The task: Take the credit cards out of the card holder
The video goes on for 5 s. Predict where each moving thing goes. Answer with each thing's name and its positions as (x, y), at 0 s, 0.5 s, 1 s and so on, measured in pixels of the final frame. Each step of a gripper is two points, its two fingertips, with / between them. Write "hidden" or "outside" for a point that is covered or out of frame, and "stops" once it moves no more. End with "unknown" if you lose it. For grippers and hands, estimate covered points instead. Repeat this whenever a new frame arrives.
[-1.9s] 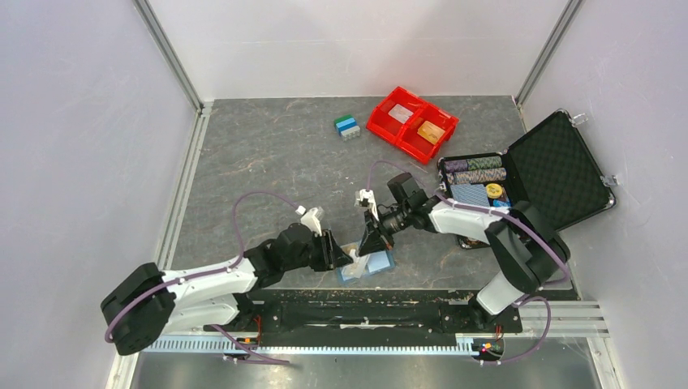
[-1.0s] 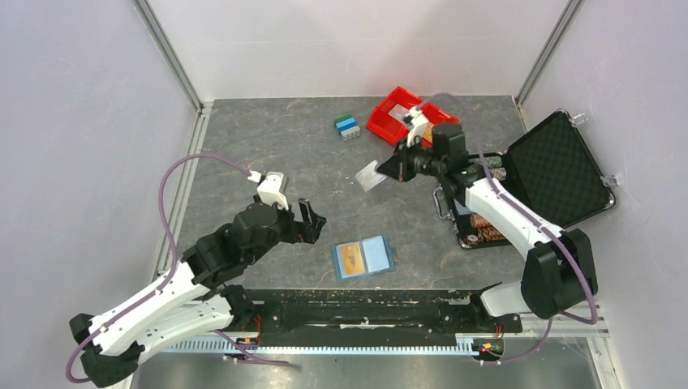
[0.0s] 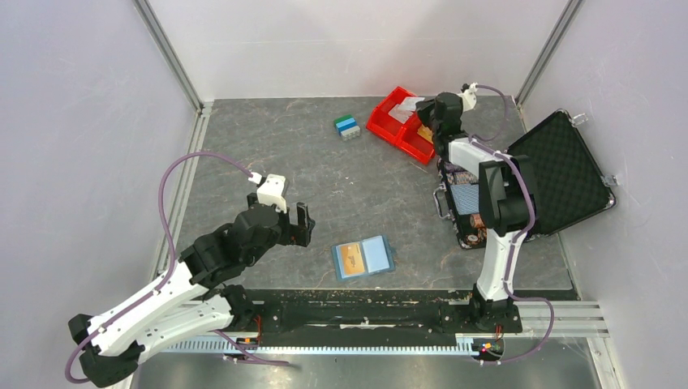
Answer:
robot's right gripper: (420, 103)/(420, 103) (410, 99)/(410, 99) (408, 104)/(408, 104) (409, 102)/(409, 102) (409, 103)/(409, 103) (408, 101)/(408, 102) (408, 100)/(409, 102) (410, 102)/(410, 102) (413, 102)/(413, 102) (413, 100)/(415, 102) (419, 86)/(423, 92)

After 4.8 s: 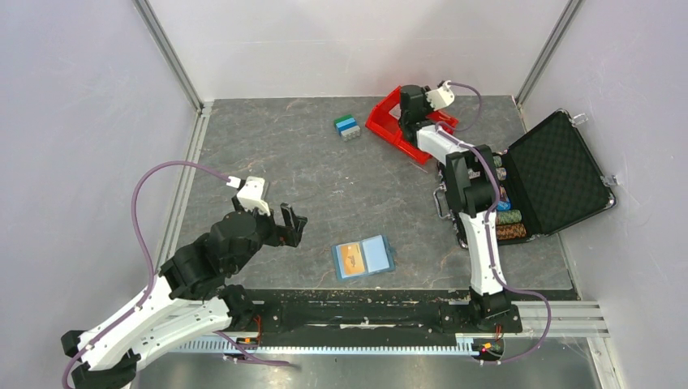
orange credit card: (351, 259) (351, 259) (351, 259) (351, 259) (353, 259) (354, 258) (356, 258) (358, 258) (358, 259) (363, 257) (372, 254)
robot's left gripper: (275, 212)/(305, 217) (275, 212)/(305, 217) (286, 224)/(315, 231) (310, 251)/(332, 254) (327, 258)/(339, 258) (337, 261)/(342, 261) (343, 261)/(346, 262) stops
robot's right gripper: (415, 96)/(418, 100) (421, 72)/(428, 78) (394, 146)/(403, 148) (372, 237)/(377, 236) (361, 253)/(364, 252) (361, 259)/(364, 258) (361, 260)/(366, 259) (363, 258)/(368, 257) (367, 260)/(367, 260) (374, 256)/(374, 256) (383, 250)/(383, 250)

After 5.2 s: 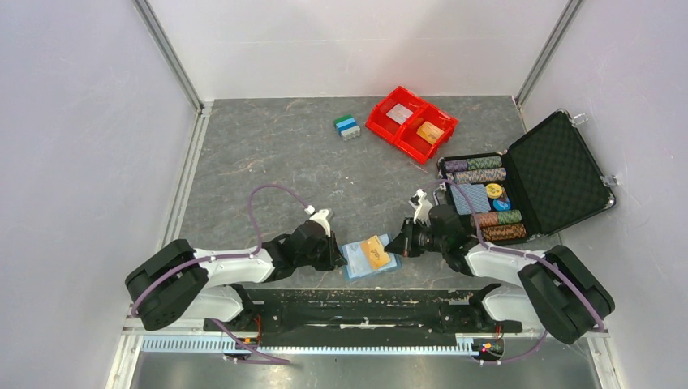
robot's left gripper: (345, 262)/(345, 262) (341, 264)/(344, 264) (341, 264)/(345, 264) (341, 263)/(345, 264) (341, 263)/(345, 264) (335, 265)/(343, 265) (327, 263)/(340, 263) (338, 258)/(346, 258) (341, 263)/(347, 263) stops
robot's right gripper: (385, 249)/(385, 249) (385, 255)/(385, 255) (382, 257)/(382, 257) (379, 255)/(379, 255) (379, 253)/(379, 253) (383, 246)/(383, 246) (376, 242)/(379, 241) (371, 241)/(380, 238) (368, 245)/(382, 239) (377, 242)/(382, 240) (377, 242)/(385, 238)

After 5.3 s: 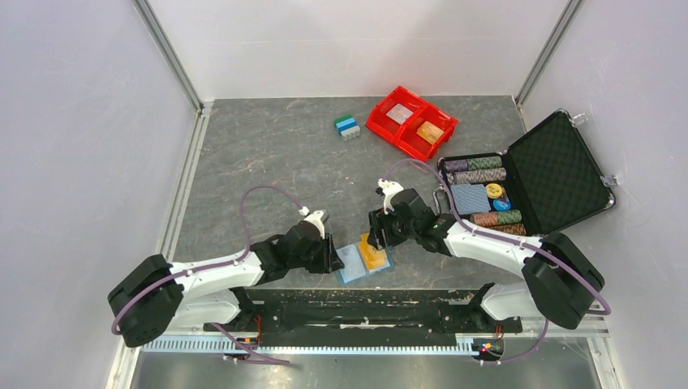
robot's left gripper: (336, 264)/(343, 265) (335, 261)/(342, 261) (326, 257)/(334, 257) (322, 259)/(331, 259) (321, 253)/(332, 252) (317, 250)/(330, 250) (313, 250)/(326, 251) (311, 252)/(324, 253) stops

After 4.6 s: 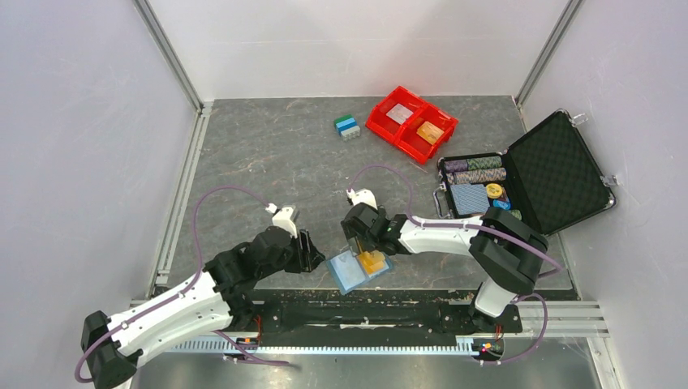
orange credit card: (370, 259) (371, 258) (371, 258) (368, 255) (361, 245) (359, 245) (358, 246) (358, 243) (356, 231) (357, 225) (358, 223)
robot's left gripper: (310, 256)/(323, 256) (309, 257)/(323, 258) (313, 254)/(328, 253) (314, 241)/(327, 236) (336, 239)/(346, 234) (344, 238)/(350, 235) (347, 238)/(347, 238) (347, 237)/(347, 237) (344, 223)/(344, 223) (343, 217)/(343, 217) (341, 217)/(342, 216)
robot's right gripper: (355, 245)/(377, 235) (359, 242)/(374, 235) (360, 241)/(373, 233) (354, 243)/(365, 232) (346, 245)/(356, 232) (344, 247)/(353, 234) (343, 247)/(352, 234) (346, 247)/(361, 227) (365, 235)/(378, 228) (367, 231)/(370, 230) (368, 226)/(368, 226)

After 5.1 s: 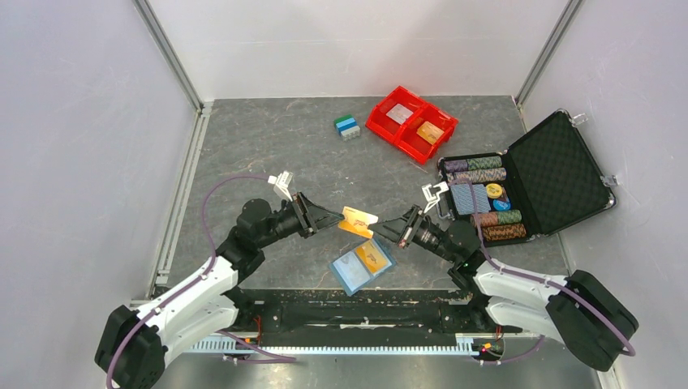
orange credit card: (358, 222) (391, 167) (424, 138) (434, 129) (430, 131) (429, 132) (430, 132) hidden hidden (430, 132) (430, 132)
robot's left gripper: (339, 218)/(343, 216) (318, 220)/(338, 218) (300, 222)/(325, 225) (298, 222)/(323, 226) (295, 221)/(321, 224) (295, 221)/(320, 224) (293, 220)/(319, 224) (294, 222)/(320, 225) (291, 222)/(317, 226) (285, 219)/(313, 223) (285, 219)/(312, 223)
robot's right gripper: (369, 225)/(369, 225) (401, 171)/(401, 171) (435, 135)/(435, 135) (440, 124)/(440, 124) (437, 129)/(437, 129) (436, 125)/(438, 127) (441, 117)/(446, 121) (432, 116)/(443, 121) (381, 204)/(398, 199) (359, 251)/(376, 239) (362, 260)/(380, 247)

